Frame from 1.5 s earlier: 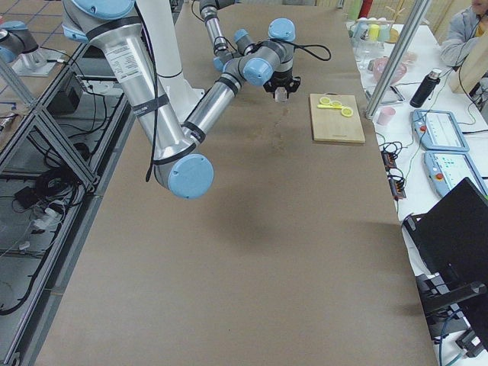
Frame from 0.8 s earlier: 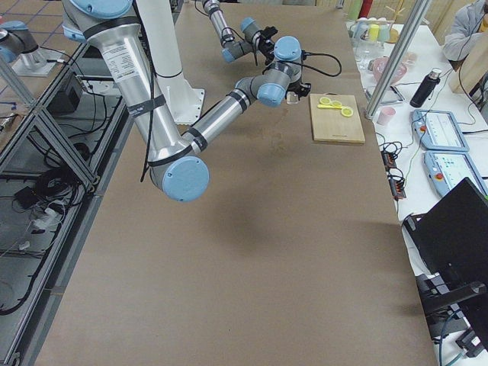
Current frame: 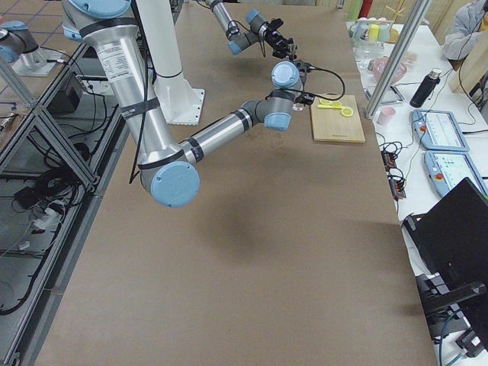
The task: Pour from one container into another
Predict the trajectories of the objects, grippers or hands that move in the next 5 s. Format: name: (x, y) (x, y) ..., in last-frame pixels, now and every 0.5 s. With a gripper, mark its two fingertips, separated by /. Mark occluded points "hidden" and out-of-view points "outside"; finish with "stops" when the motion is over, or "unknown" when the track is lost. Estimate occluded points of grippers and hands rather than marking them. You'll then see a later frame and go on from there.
metal jigger: (292, 54) (293, 50) (294, 45) (294, 41) (298, 43) (299, 44) (298, 45) (296, 46) (294, 47) stops
robot's left gripper: (296, 57)/(294, 59) (292, 50)/(289, 53) (292, 44)/(290, 46) (297, 42)/(295, 44) (302, 46)/(300, 48) (303, 46)/(302, 49) (301, 44)/(301, 47) (300, 43)/(301, 45) (297, 46)/(298, 48) (294, 47)/(295, 49) (294, 48)/(295, 50)
robot's right gripper: (294, 106)/(305, 108) (292, 127)/(303, 129) (289, 145)/(299, 148) (285, 157)/(295, 160) (284, 157)/(295, 160) (278, 157)/(288, 159) (276, 158)/(286, 160) (276, 158)/(286, 160) (278, 156)/(288, 159) stops

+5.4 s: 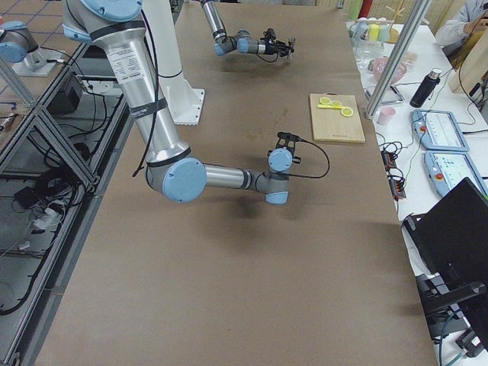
robot's left gripper: (293, 49)/(294, 51) (292, 50)/(293, 52) (292, 49)/(293, 52) (289, 46)/(292, 54) (283, 42)/(287, 50) (278, 33)/(280, 41) (283, 23)/(283, 34) (299, 11)/(295, 23) (299, 4)/(297, 13) (288, 3)/(288, 8) outside
robot's right gripper: (281, 155)/(291, 157) (280, 155)/(291, 157) (277, 154)/(294, 158) (276, 153)/(295, 158) (278, 151)/(296, 156) (281, 148)/(300, 153) (289, 144)/(308, 150) (304, 143)/(322, 153) (311, 154)/(327, 168) (321, 175)/(333, 192) (324, 195)/(332, 215)

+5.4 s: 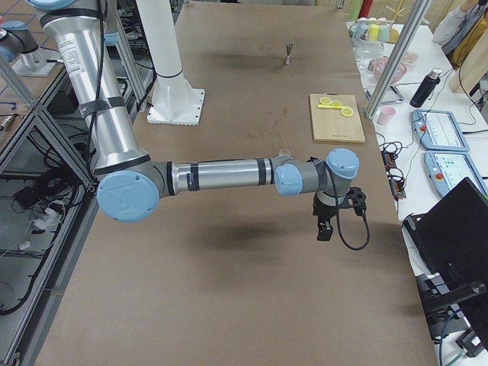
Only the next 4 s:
robot's right gripper: (317, 214)/(321, 237) (288, 232)/(287, 257) (268, 238)/(264, 264) stops

